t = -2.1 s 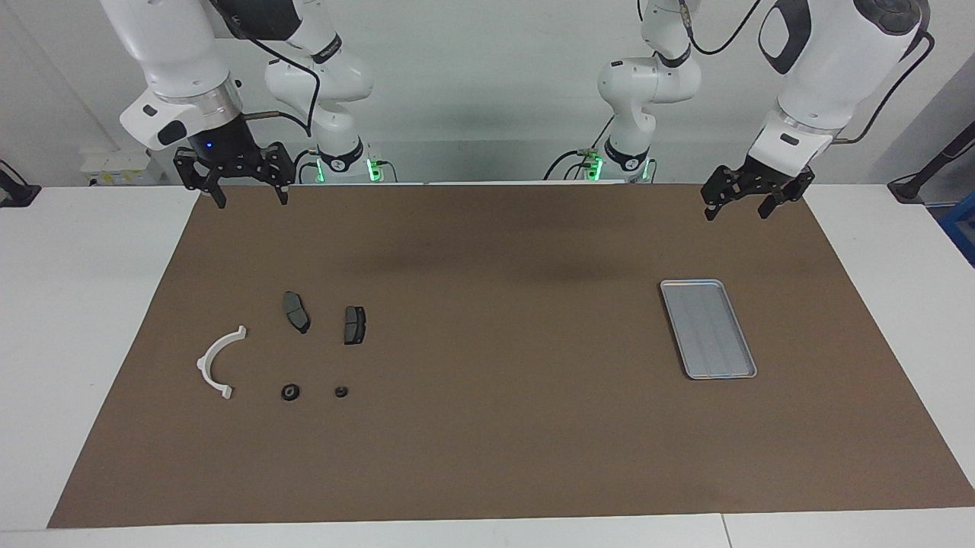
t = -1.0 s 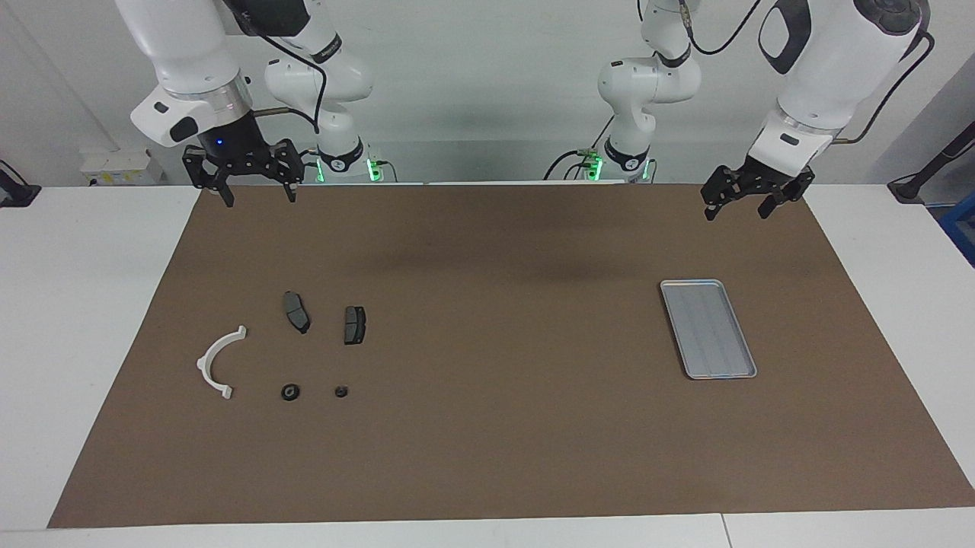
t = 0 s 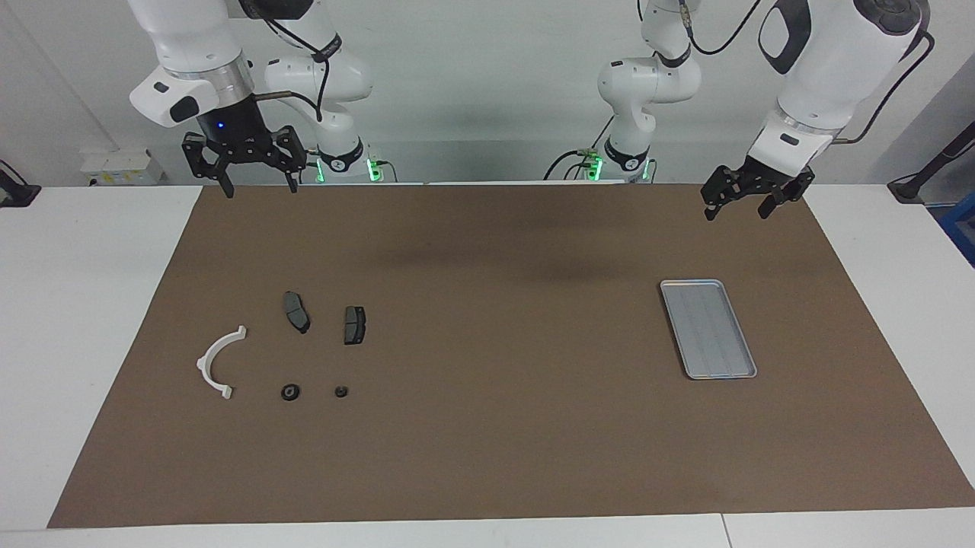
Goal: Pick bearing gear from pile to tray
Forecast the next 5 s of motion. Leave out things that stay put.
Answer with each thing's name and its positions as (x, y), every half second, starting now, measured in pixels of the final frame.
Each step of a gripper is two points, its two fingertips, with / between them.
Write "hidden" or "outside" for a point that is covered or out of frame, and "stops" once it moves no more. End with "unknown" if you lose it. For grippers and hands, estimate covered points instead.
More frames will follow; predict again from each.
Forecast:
small black bearing gear: (341, 391) (341, 391) (341, 391) (341, 391) (341, 391) (341, 391) (341, 391) (340, 391) (339, 391) (337, 391) (314, 346)
robot's right gripper: (233, 193)/(292, 189) (240, 193)/(298, 188) (278, 241)/(330, 237) (304, 316)/(351, 317) (314, 358)/(358, 362) (317, 376)/(359, 381) (318, 381)/(357, 388) (322, 389)/(353, 395) (325, 391)/(341, 394) (326, 390)/(337, 393) (306, 349)/(318, 350)

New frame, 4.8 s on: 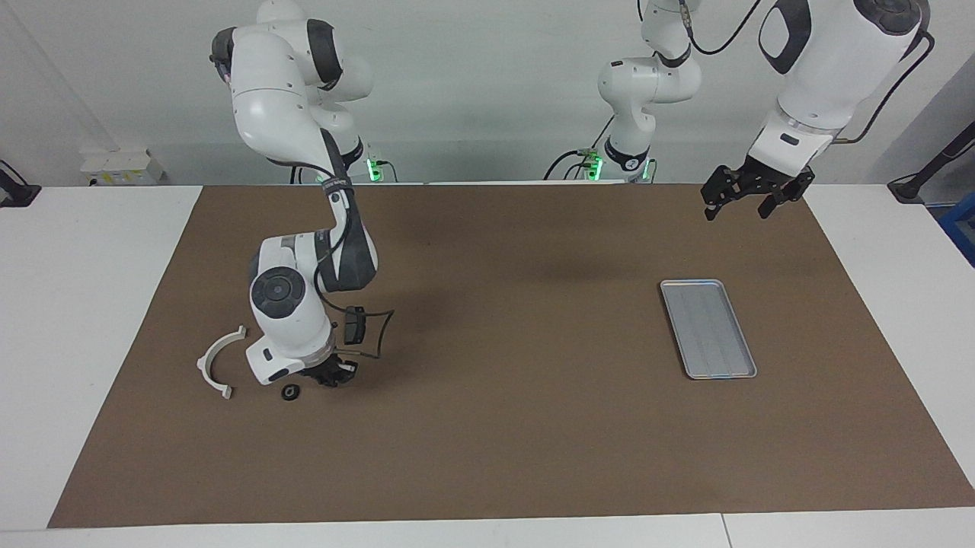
small black bearing gear: (332, 382) (321, 305) (431, 215) (523, 241) (531, 276) (536, 301) stops
robot's left gripper: (712, 216)/(762, 213) (712, 216)/(762, 213) (712, 216)/(762, 213) (712, 216)/(762, 213) (712, 216)/(762, 213) (712, 216)/(762, 213) (712, 216)/(762, 213) (712, 215)/(762, 213) (710, 215)/(760, 212) (611, 265)/(655, 256) (522, 310)/(559, 296)
robot's right gripper: (323, 381)/(334, 383) (299, 288)/(313, 289) (428, 209)/(441, 212) (517, 238)/(527, 242) (528, 283)/(538, 288) (530, 299)/(539, 303) (525, 296)/(543, 306) (491, 291)/(528, 311) (354, 299)/(404, 306) (241, 327)/(293, 328) (251, 365)/(298, 367)

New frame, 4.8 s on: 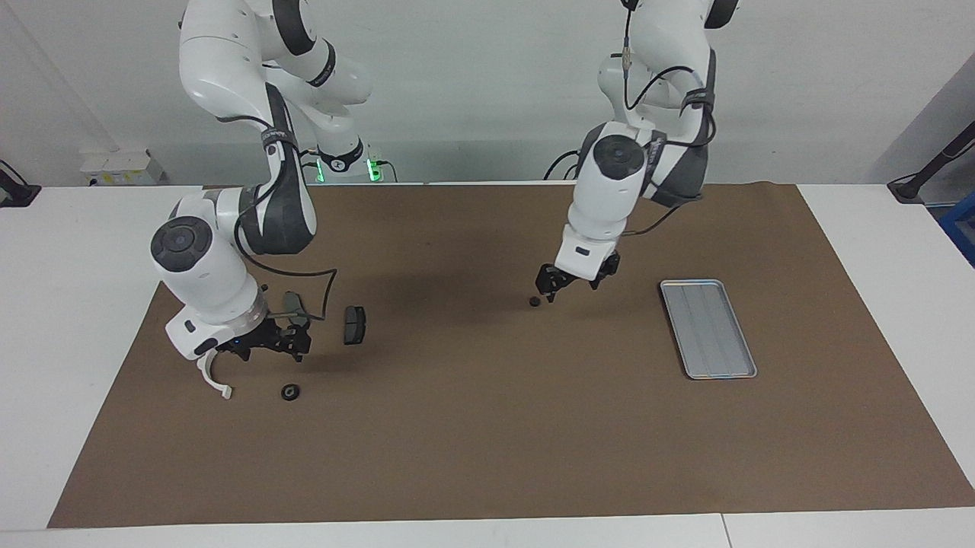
small black bearing gear: (533, 301) (533, 301) (533, 301) (533, 301) (533, 301) (529, 304) (531, 306) (569, 303) (655, 295) (694, 299) (697, 300)
larger black bearing gear: (289, 391) (289, 391) (289, 391) (289, 391) (289, 391) (284, 374) (279, 330) (280, 255) (324, 228) (445, 212) (515, 251)
robot's left gripper: (552, 298)/(592, 286) (520, 316)/(553, 301) (525, 314)/(554, 301) (522, 315)/(549, 303) (524, 313)/(548, 302) (521, 310)/(544, 300) (525, 307)/(533, 303) (567, 304)/(576, 300) (677, 296)/(687, 295) (697, 301)/(707, 300) (695, 302)/(704, 302)
robot's right gripper: (248, 355)/(297, 357) (259, 381)/(304, 383) (267, 389)/(311, 392) (275, 393)/(306, 394) (281, 393)/(298, 394) (282, 388)/(298, 389) (263, 334)/(282, 334) (272, 248)/(293, 248) (306, 229)/(326, 230) (434, 207)/(451, 212) (509, 253)/(523, 259)

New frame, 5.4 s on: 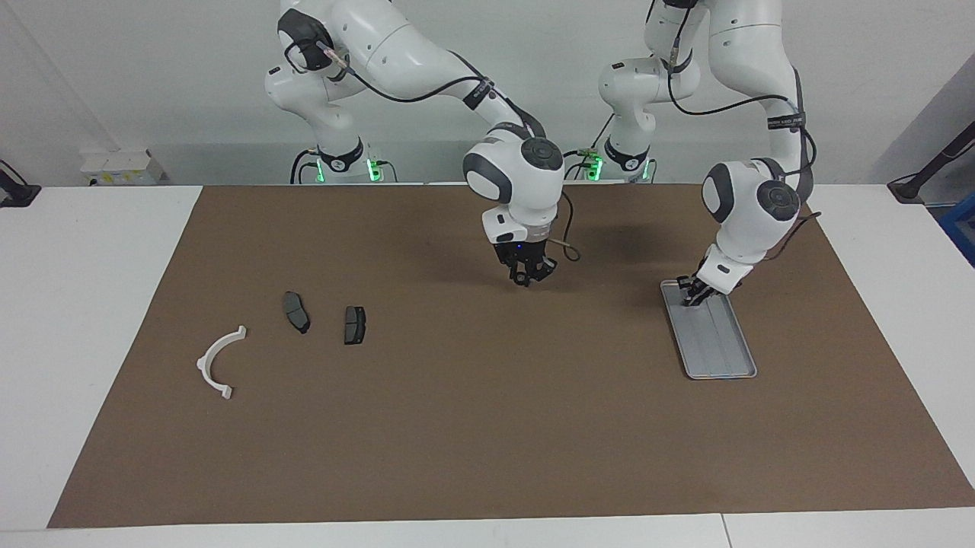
larger black bearing gear: (523, 280) (524, 289) (524, 291) (524, 291) (524, 291) (524, 291) (524, 291) (524, 291) (521, 292) (570, 305) (654, 328)
robot's left gripper: (689, 302)/(699, 301) (681, 303)/(715, 300) (665, 306)/(703, 302) (624, 305)/(660, 298) (555, 301)/(590, 288) (516, 306)/(549, 292) (508, 301)/(538, 288) (508, 299)/(535, 286) (514, 296)/(529, 290) (572, 301)/(585, 296) (688, 324)/(702, 320)
robot's right gripper: (515, 279)/(528, 286) (517, 286)/(530, 293) (509, 281)/(537, 295) (482, 295)/(517, 314) (440, 311)/(479, 327) (403, 322)/(446, 332) (325, 306)/(374, 305) (249, 257)/(304, 252) (228, 202)/(285, 198) stops

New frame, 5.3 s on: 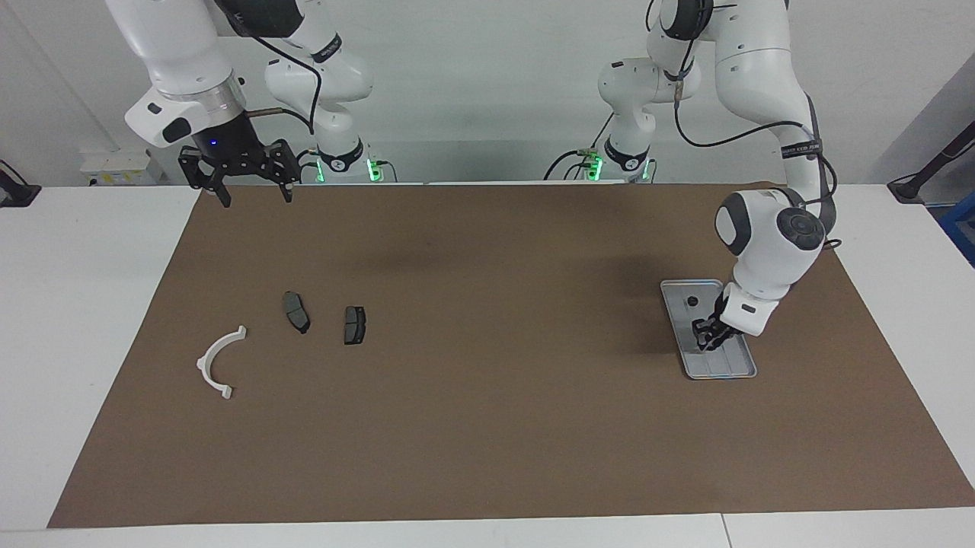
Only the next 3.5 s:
robot's left gripper: (703, 346)/(717, 343) (703, 349)/(717, 346) (706, 347)/(720, 344) (701, 345)/(731, 339) (742, 269)/(785, 259) (744, 249)/(789, 240) (741, 230)/(787, 222) (739, 225)/(784, 217)

